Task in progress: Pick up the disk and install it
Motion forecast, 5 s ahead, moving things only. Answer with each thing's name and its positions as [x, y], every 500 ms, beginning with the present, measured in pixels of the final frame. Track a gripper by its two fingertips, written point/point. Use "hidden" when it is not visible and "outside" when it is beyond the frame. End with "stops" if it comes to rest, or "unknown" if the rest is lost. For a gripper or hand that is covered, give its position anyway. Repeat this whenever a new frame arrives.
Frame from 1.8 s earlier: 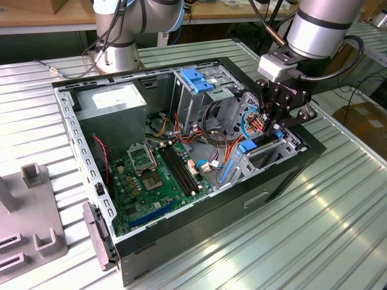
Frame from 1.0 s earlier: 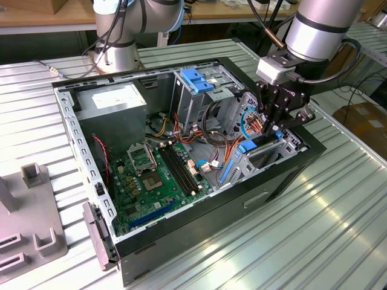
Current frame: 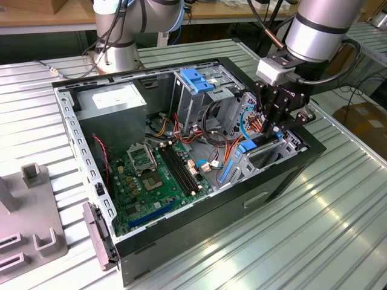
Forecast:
gripper: [266, 128]/[271, 133] [268, 126]/[273, 130] [269, 127]/[271, 129] [270, 128]/[271, 128] [270, 128]/[271, 128] [270, 121]/[271, 121] [271, 120]/[271, 120] [272, 117]/[273, 117] [270, 114]/[271, 114] [268, 110]/[269, 110] [267, 106]/[267, 106]

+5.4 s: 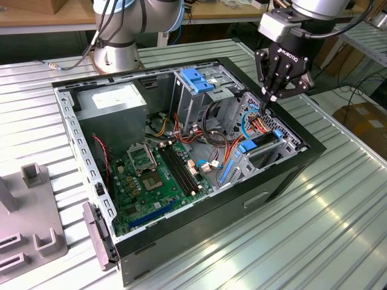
gripper: [267, 105]/[267, 105] [265, 106]/[265, 106] [264, 106]/[265, 106] [264, 105]/[265, 106] [263, 104]/[265, 106] [261, 103]/[266, 107] [262, 104]/[267, 109] [261, 105]/[266, 109] [261, 107]/[266, 110] [261, 109]/[266, 113] [263, 112]/[265, 113]

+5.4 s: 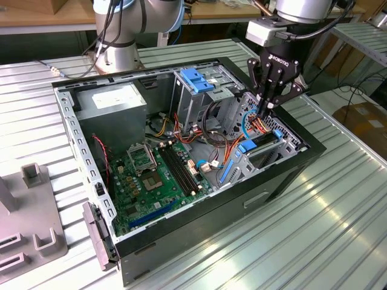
gripper: [263, 112]/[265, 113] [265, 114]/[267, 116] [266, 117]/[268, 119] [262, 118]/[265, 120] [262, 119]/[264, 121] [262, 119]/[264, 121] [262, 119]/[264, 121] [262, 120]/[264, 122] [263, 121]/[265, 123] [264, 123]/[266, 125] [264, 125]/[266, 127]

